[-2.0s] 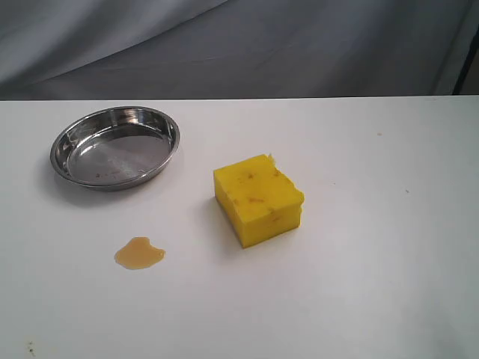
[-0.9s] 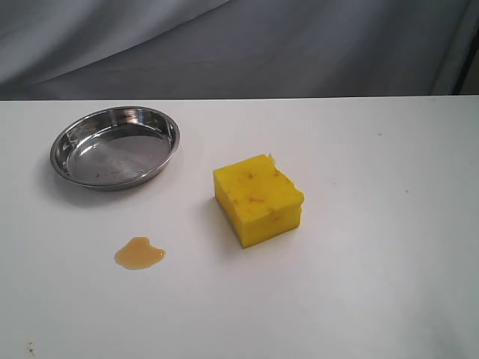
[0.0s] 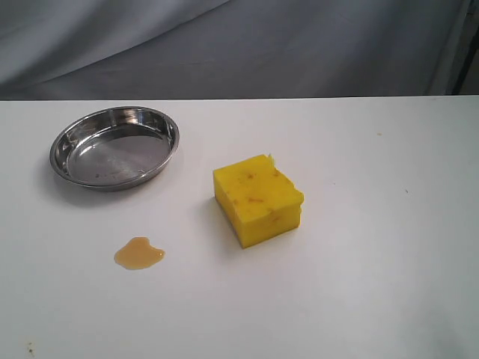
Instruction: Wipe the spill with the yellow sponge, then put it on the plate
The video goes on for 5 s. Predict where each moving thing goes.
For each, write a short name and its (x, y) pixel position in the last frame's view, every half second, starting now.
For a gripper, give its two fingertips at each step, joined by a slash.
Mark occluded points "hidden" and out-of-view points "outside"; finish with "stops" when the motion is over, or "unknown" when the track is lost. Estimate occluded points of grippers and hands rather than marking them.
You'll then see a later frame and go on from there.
yellow sponge: (258, 200) (258, 200) (258, 200) (258, 200) (258, 200) (258, 200) (258, 200) (259, 201) (260, 201) (267, 204) (268, 205)
robot's left gripper: outside outside (145, 113)/(145, 113) (233, 142)/(233, 142) (226, 138)/(226, 138) (215, 135)/(218, 138) (199, 155)/(245, 179) (208, 154)/(256, 173) (222, 156)/(258, 190) (258, 174)/(284, 221) (264, 193)/(278, 217)

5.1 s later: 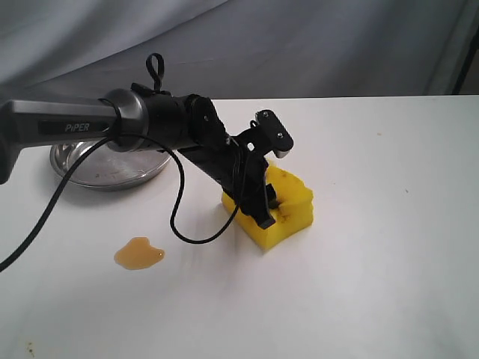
yellow sponge: (268, 205) (267, 201) (264, 213) (267, 210) (274, 190) (279, 177) (279, 197) (262, 223) (204, 237) (150, 248) (141, 257)
robot's left gripper: (265, 193)/(277, 217) (266, 191)/(277, 212) (266, 195)/(272, 207) (261, 236)/(264, 247) (281, 235)/(284, 244) (280, 155)/(284, 163) (281, 191)/(283, 199) (263, 222)/(265, 230) (199, 228)/(202, 235) (140, 248)/(143, 256) (141, 244)/(144, 251)

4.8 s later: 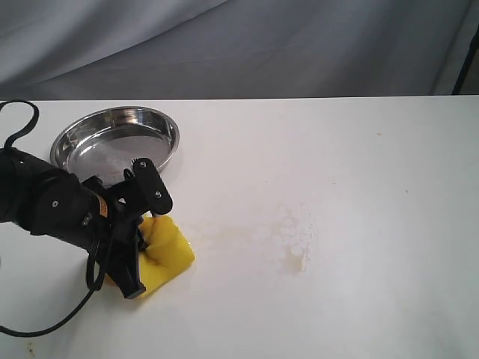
yellow sponge: (144, 254) (135, 262) (134, 262) (178, 244) (189, 236) (143, 249) (124, 262) (188, 274) (275, 263) (275, 243) (229, 252)
robot's left gripper: (142, 249)/(145, 256) (128, 220)/(132, 228) (133, 257)/(136, 265) (173, 233)/(176, 239) (206, 228)/(208, 236) (138, 231)/(140, 239) (111, 257)/(115, 263) (200, 269)/(201, 276) (279, 253)/(280, 262) (294, 239)/(295, 246) (230, 246)/(232, 253)

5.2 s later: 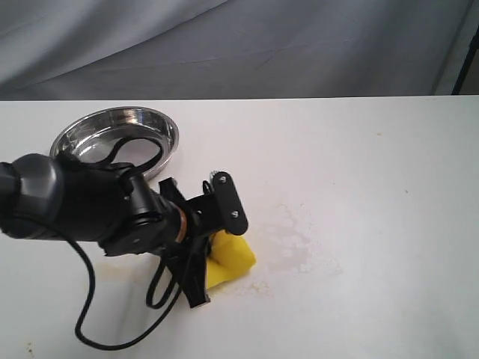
yellow sponge: (209, 258) (191, 282) (173, 305) (192, 311) (264, 292) (269, 294) (206, 317) (121, 305) (69, 228) (79, 154) (73, 94)
robot's left gripper: (201, 255)/(203, 262) (122, 271)/(126, 277) (96, 289)/(99, 295) (216, 305)/(218, 314) (262, 279)/(265, 287) (263, 284)/(264, 292) (198, 311)/(200, 319) (114, 326)/(117, 334) (60, 214)/(66, 219) (68, 149)/(76, 154) (51, 82)/(59, 86)

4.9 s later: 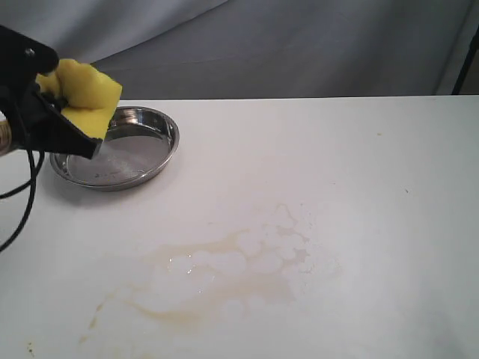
yellow sponge: (73, 102) (73, 59) (113, 118) (121, 134) stops
robot's left gripper: (57, 101)/(64, 104) (58, 55)/(65, 58) (106, 111)/(111, 114) (77, 87)/(129, 114) (10, 50)/(79, 77) outside outside outside stops

